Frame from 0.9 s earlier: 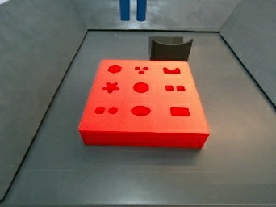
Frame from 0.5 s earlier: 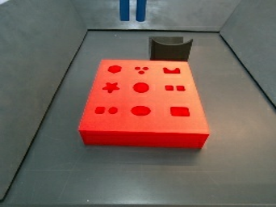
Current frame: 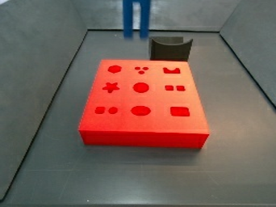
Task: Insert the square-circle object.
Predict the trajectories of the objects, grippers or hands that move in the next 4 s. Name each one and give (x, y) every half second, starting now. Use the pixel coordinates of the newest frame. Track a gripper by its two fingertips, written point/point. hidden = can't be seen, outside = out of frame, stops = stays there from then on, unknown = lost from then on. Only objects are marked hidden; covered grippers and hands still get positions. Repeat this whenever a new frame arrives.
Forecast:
blue square-circle peg: (136, 10) (135, 51) (118, 74) (108, 77) (103, 79) (100, 84) (100, 86) (103, 90) (105, 97)
gripper: outside (148, 40)/(122, 40) (130, 68)/(106, 67) (116, 70)/(92, 70) (113, 73)/(90, 73) (110, 79)/(87, 79) (109, 80)/(87, 80) (117, 83)/(94, 83) (115, 91)/(94, 90)

